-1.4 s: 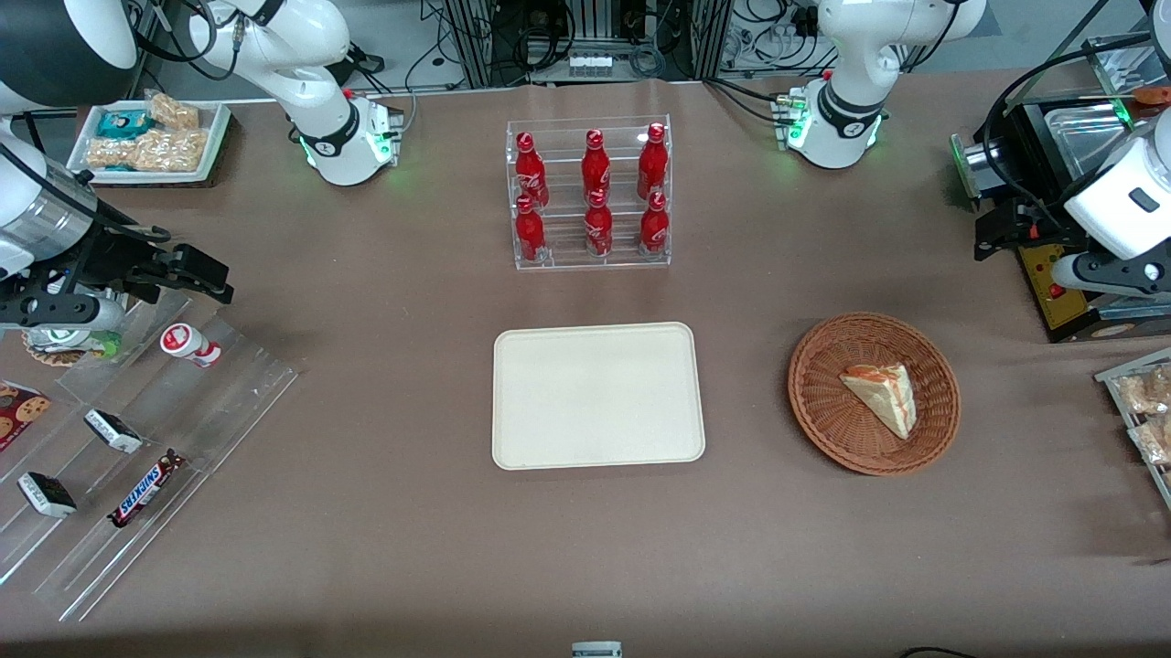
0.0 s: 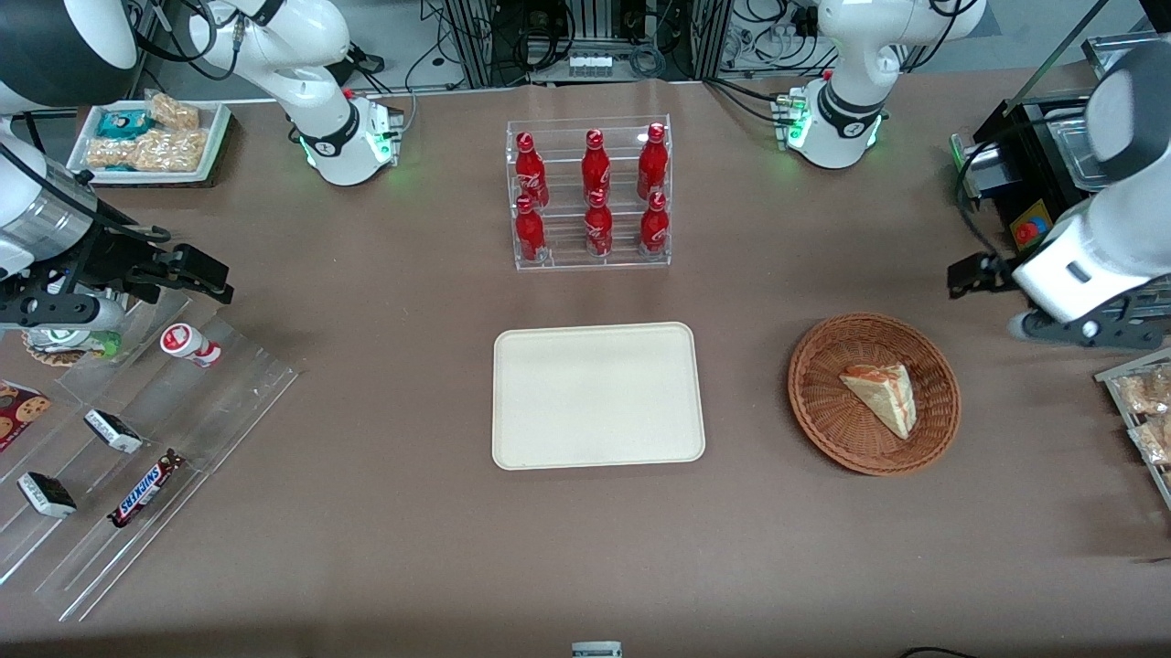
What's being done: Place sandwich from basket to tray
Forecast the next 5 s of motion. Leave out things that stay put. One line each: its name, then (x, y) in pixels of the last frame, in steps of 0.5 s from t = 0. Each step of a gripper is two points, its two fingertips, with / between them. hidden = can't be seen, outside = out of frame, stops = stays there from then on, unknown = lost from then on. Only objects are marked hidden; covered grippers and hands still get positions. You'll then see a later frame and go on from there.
triangular sandwich: (884, 395) (884, 395) (884, 395) (884, 395) (870, 395) (749, 397) (627, 400) (602, 404) stops
right gripper: (1034, 338)/(1092, 340) (995, 361)/(1040, 354) (955, 384)/(988, 367) (919, 406)/(939, 381) (909, 409)/(929, 386) (764, 401)/(786, 387) (620, 394)/(643, 389) (591, 391)/(615, 389) (592, 379)/(636, 373) (760, 401)/(806, 386) (907, 363)/(959, 352)

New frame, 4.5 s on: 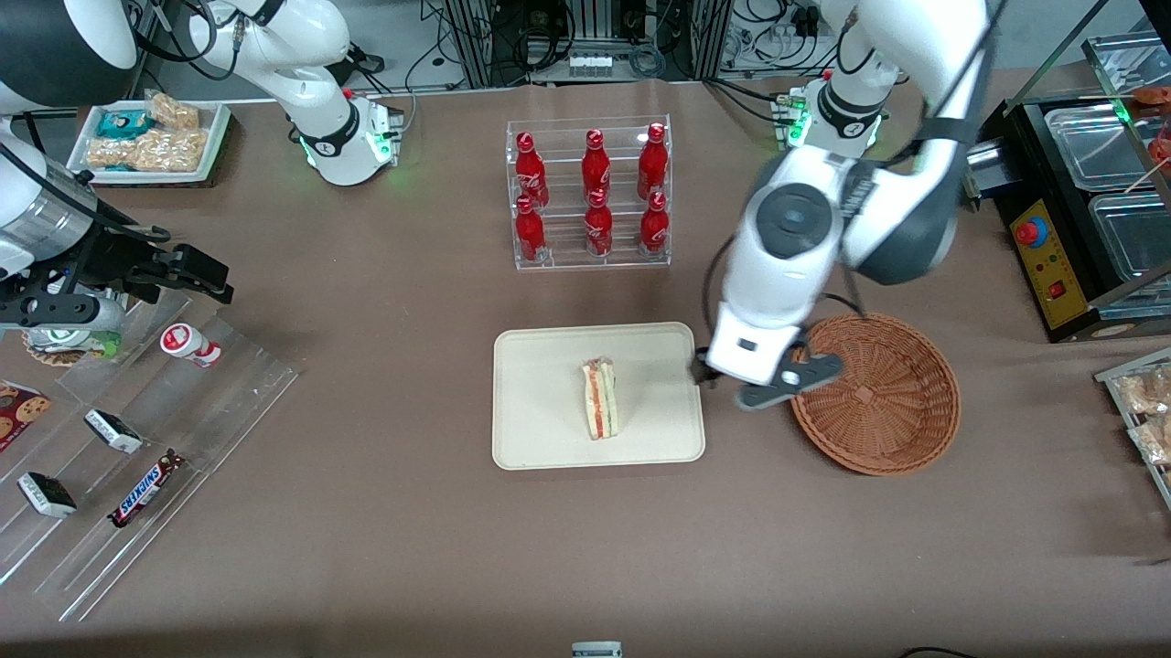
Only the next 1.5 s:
right gripper: (754, 402)/(800, 387) (901, 364)/(953, 354) (1019, 320)/(1076, 315) (1056, 283)/(1114, 283)

